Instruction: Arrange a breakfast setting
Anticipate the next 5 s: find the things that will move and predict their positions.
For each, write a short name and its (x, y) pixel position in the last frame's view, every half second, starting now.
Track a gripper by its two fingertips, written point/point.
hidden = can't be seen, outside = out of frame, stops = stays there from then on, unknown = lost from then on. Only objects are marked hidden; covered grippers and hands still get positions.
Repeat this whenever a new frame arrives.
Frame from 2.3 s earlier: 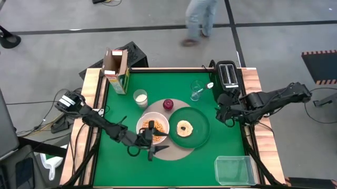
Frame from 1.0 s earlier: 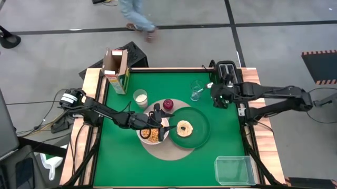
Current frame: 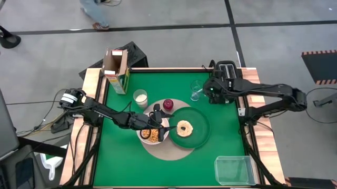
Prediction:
metal spoon with mint handle: (203, 90) (203, 90) (203, 89) (203, 85) (199, 84) (191, 99) (184, 110) (180, 109) (182, 105) stops
robot's left gripper: (174, 116)/(176, 126) (174, 116)/(176, 125) (174, 116)/(176, 125) (174, 116)/(176, 125) (174, 115)/(176, 125) (176, 112)/(178, 121) (176, 107)/(179, 116) (176, 102)/(180, 111) (179, 98)/(184, 105) (181, 99)/(185, 104) (182, 101)/(183, 102)
robot's right gripper: (208, 87)/(209, 81) (207, 85)/(208, 83) (208, 84)/(208, 84) (208, 79)/(209, 79) (211, 73)/(212, 73) (201, 91)/(202, 90) (190, 105)/(190, 104) (189, 101)/(189, 101) (189, 98)/(190, 98) stops

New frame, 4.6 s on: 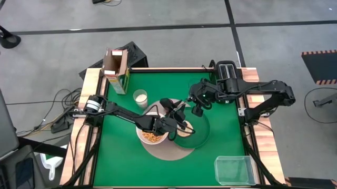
metal spoon with mint handle: (182, 105) (182, 105) (182, 103) (182, 103) (182, 103) (182, 103) (171, 106) (154, 111) (137, 115) (130, 121) (129, 125)
robot's left gripper: (182, 100)/(184, 103) (181, 101)/(182, 102) (177, 101)/(180, 104) (178, 101)/(180, 105) (179, 103)/(179, 103) (180, 104)/(180, 104) (173, 102)/(173, 102) (153, 109)/(154, 110) (132, 121)/(133, 121) (126, 125)/(127, 125) (129, 128)/(131, 129)
robot's right gripper: (190, 99)/(190, 98) (190, 98)/(190, 98) (191, 96)/(191, 96) (190, 97)/(191, 97) (191, 97)/(191, 97) (190, 100)/(191, 95) (202, 103)/(204, 96) (197, 117)/(198, 110) (195, 118)/(195, 110) stops

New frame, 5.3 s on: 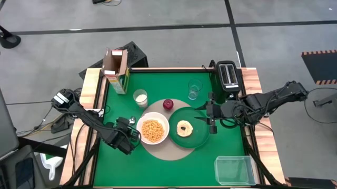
metal spoon with mint handle: (130, 125) (130, 125) (130, 126) (130, 126) (126, 126) (143, 143) (145, 154) (146, 153) (147, 146) (149, 132) (149, 114)
robot's left gripper: (128, 128)/(130, 129) (128, 133)/(133, 135) (126, 134)/(131, 137) (127, 134)/(128, 135) (120, 133)/(120, 133) (136, 147)/(136, 148) (141, 156)/(141, 157) (143, 154)/(143, 155) (144, 150)/(144, 153) (140, 135)/(142, 144) (145, 120)/(149, 127)
robot's right gripper: (194, 117)/(194, 110) (194, 117)/(194, 110) (192, 117)/(193, 110) (192, 117)/(193, 109) (192, 116)/(192, 109) (176, 130)/(175, 122) (160, 143)/(158, 135) (156, 151)/(153, 144) (153, 144)/(153, 143) (155, 121)/(155, 121) (155, 109)/(156, 109)

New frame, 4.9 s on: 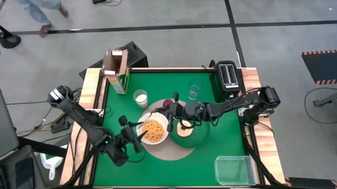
metal spoon with mint handle: (149, 115) (149, 108) (150, 102) (150, 98) (151, 99) (151, 99) (150, 100) (150, 101) (151, 101) (151, 99) (151, 98)
robot's left gripper: (144, 123)/(148, 130) (144, 113)/(148, 118) (143, 100)/(147, 105) (146, 100)/(150, 105) (147, 100)/(151, 104) (146, 100)/(150, 103) (147, 101)/(149, 103) (143, 101)/(149, 107) (142, 100)/(148, 105) (144, 98)/(147, 101) (145, 98)/(147, 100)
robot's right gripper: (155, 109)/(155, 109) (157, 101)/(157, 100) (158, 91)/(158, 91) (158, 91)/(158, 91) (158, 91)/(158, 91) (158, 91)/(158, 91) (158, 92)/(158, 92) (158, 94)/(158, 93) (159, 94)/(159, 94) (159, 89)/(159, 89) (159, 90)/(159, 89)

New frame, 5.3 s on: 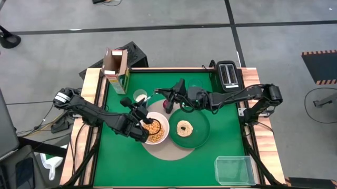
metal spoon with mint handle: (151, 97) (151, 97) (140, 108) (129, 115) (126, 121) (131, 125) (134, 126) stops
robot's left gripper: (145, 98)/(146, 99) (145, 101)/(146, 102) (137, 113)/(138, 114) (124, 125)/(125, 126) (126, 131)/(127, 132) (131, 132)/(132, 132) (132, 132)/(133, 132) (129, 132)/(133, 134) (131, 131)/(135, 133) stops
robot's right gripper: (159, 90)/(159, 89) (161, 95)/(164, 90) (178, 114)/(179, 108) (183, 138)/(182, 132) (183, 145)/(182, 139) stops

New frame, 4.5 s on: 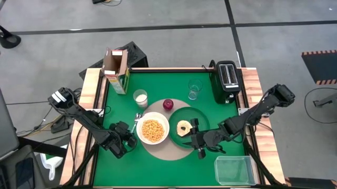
robot's left gripper: (130, 131)/(134, 133) (132, 132)/(133, 133) (131, 131)/(132, 132) (134, 131)/(135, 132) (133, 131)/(133, 131) (131, 131)/(135, 132) (129, 133)/(133, 136) (124, 136)/(126, 140) (126, 138)/(126, 138) (130, 142)/(130, 142) (133, 143)/(133, 143)

